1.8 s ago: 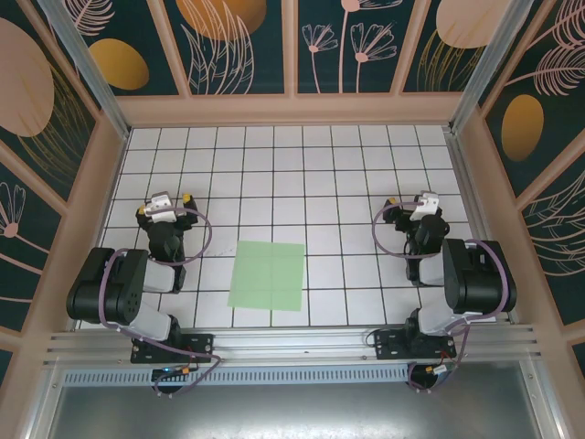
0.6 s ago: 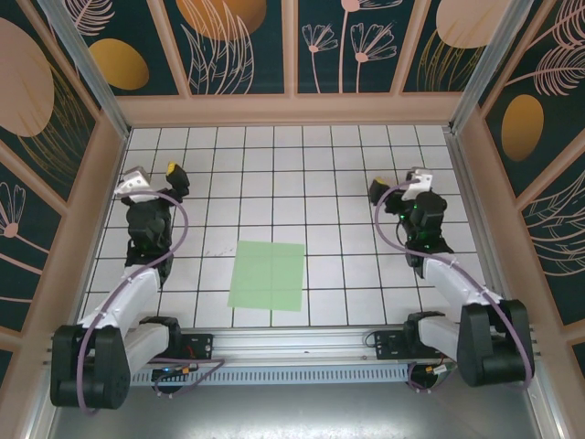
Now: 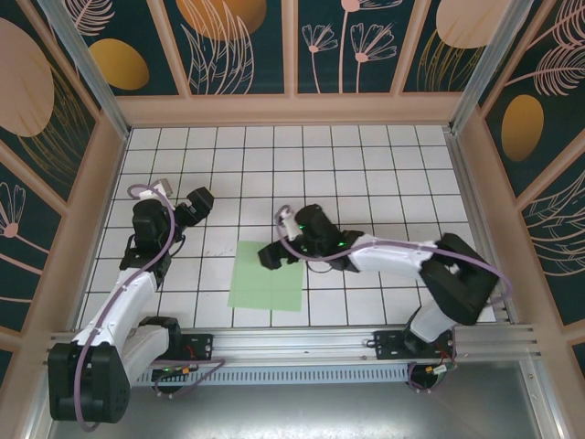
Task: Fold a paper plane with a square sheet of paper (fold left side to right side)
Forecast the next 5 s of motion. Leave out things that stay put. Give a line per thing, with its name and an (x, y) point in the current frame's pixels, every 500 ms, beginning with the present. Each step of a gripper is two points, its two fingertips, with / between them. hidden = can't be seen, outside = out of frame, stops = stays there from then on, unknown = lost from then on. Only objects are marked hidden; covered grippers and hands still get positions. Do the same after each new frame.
light green paper sheet: (268, 275) (268, 275) (285, 252) (298, 233) (298, 233) (298, 233) (297, 232) (296, 230) (304, 216) (299, 210) (300, 207)
robot's left gripper: (186, 204)/(207, 191) (186, 209)/(208, 196) (187, 210)/(208, 197) (201, 214)/(220, 201) (248, 229)/(263, 223) (268, 237)/(283, 233) (268, 243)/(282, 240) (268, 242)/(281, 238) (243, 197)/(260, 194) (253, 172)/(266, 188) (264, 180)/(268, 192)
robot's right gripper: (261, 254)/(283, 241) (253, 270)/(274, 260) (274, 241)/(296, 235) (285, 225)/(309, 219) (304, 208)/(332, 205) (308, 216)/(336, 215) (305, 219)/(332, 217) (298, 226)/(315, 224) (301, 212)/(310, 209) (303, 205)/(308, 197) (305, 205)/(308, 196)

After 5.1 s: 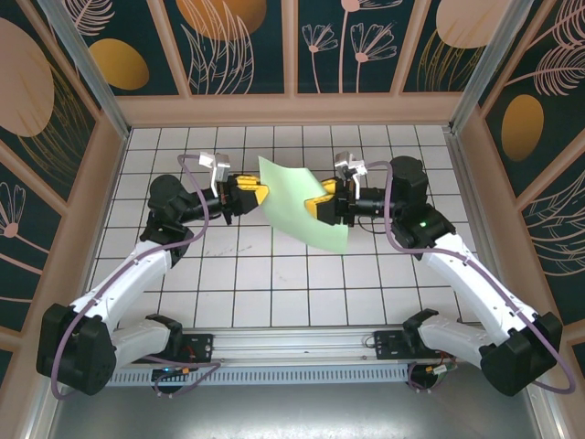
light green paper sheet: (301, 207) (301, 199) (299, 218) (300, 225) (303, 223) (306, 221) (310, 220) stops
robot's left gripper: (266, 185)/(267, 189) (268, 186)/(268, 186) (272, 213)/(272, 213) (270, 213)/(271, 213) (272, 209)/(272, 209) (291, 203)/(298, 201) (303, 203)/(307, 201) (306, 203)/(306, 203) (306, 204)/(306, 203) (304, 204)/(305, 204) (290, 199)/(299, 197)
robot's right gripper: (306, 204)/(308, 194) (315, 191)/(330, 179) (328, 202)/(348, 200) (327, 224)/(330, 224) (321, 221)/(324, 221) (321, 224)/(324, 224) (323, 223)/(329, 224) (315, 209)/(321, 214) (308, 210)/(313, 213) (310, 212)/(310, 212) (319, 215)/(320, 215)

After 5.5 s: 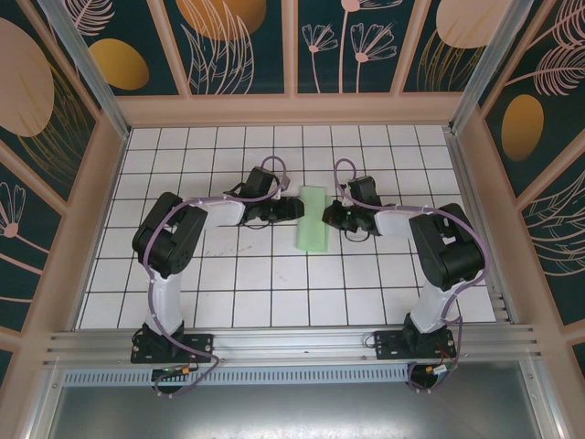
robot's left gripper: (291, 215)/(303, 212) (296, 214)/(304, 213) (296, 214)/(305, 213) (296, 214)/(306, 214) (296, 214)/(307, 215) (296, 214)/(307, 215) (296, 214)/(307, 215) (296, 214)/(307, 215) (296, 214)/(307, 215) (296, 214)/(308, 215) (288, 196)/(303, 198)
robot's right gripper: (324, 218)/(324, 218) (325, 220)/(329, 221) (348, 209)/(359, 213) (357, 207)/(372, 215) (357, 207)/(371, 215) (355, 208)/(369, 216) (352, 209)/(366, 216) (342, 220)/(345, 222) (321, 215)/(322, 216) (323, 222)/(324, 222) (323, 222)/(324, 223)

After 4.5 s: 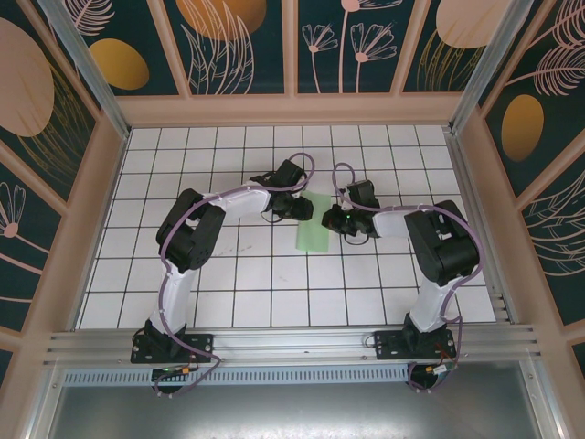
robot's left gripper: (296, 214)/(308, 215) (288, 196)/(303, 198) (309, 208)/(316, 209) (303, 222)/(309, 223) (290, 223)/(295, 223) (299, 212)/(304, 213) (308, 220)/(312, 220) (307, 223)/(310, 223) (306, 223)/(310, 223) (306, 223)/(309, 224) (303, 231)/(307, 232)
robot's right gripper: (323, 222)/(324, 222) (323, 222)/(324, 223) (324, 222)/(324, 223) (324, 223)/(324, 223) (324, 223)/(324, 223) (324, 223)/(324, 223) (323, 223)/(324, 223) (323, 222)/(324, 222) (318, 207)/(319, 207) (316, 210)/(316, 211) (315, 211)/(316, 211)

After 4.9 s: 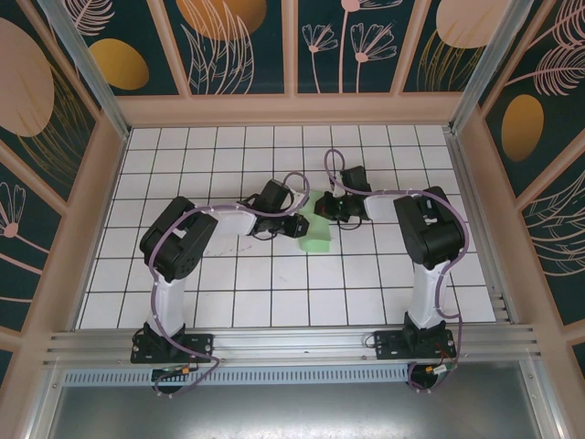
robot's left gripper: (304, 228)/(307, 229) (301, 244)/(304, 245) (300, 260)/(302, 262) (296, 225)/(298, 225) (304, 221)/(305, 221) (303, 223)/(305, 223) (304, 223)/(305, 223) (304, 223)/(305, 223) (309, 209)/(311, 210) (306, 211)/(308, 211) (304, 208)/(306, 207)
robot's right gripper: (315, 211)/(316, 211) (315, 211)/(315, 211) (315, 211)/(315, 212) (315, 211)/(315, 212) (315, 211)/(315, 211) (321, 204)/(322, 205) (316, 241)/(317, 241) (318, 247)/(319, 247) stops

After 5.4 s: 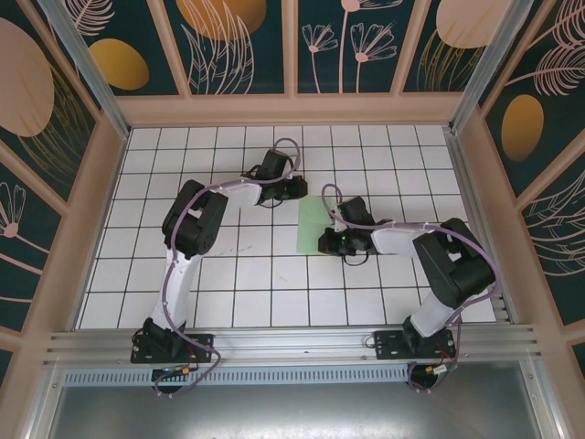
robot's left gripper: (303, 190)/(305, 190) (293, 185)/(297, 184) (309, 216)/(311, 216) (309, 223)/(311, 223) (309, 217)/(311, 217) (303, 193)/(305, 192) (281, 189)/(286, 189) (303, 222)/(307, 222) stops
robot's right gripper: (321, 248)/(321, 248) (324, 250)/(325, 250) (324, 250)/(325, 250) (324, 250)/(325, 250) (325, 249)/(325, 249) (325, 248)/(326, 248) (325, 247)/(330, 247) (335, 219)/(350, 223) (338, 227)/(354, 232) (335, 232)/(349, 238) (329, 244)/(341, 250)

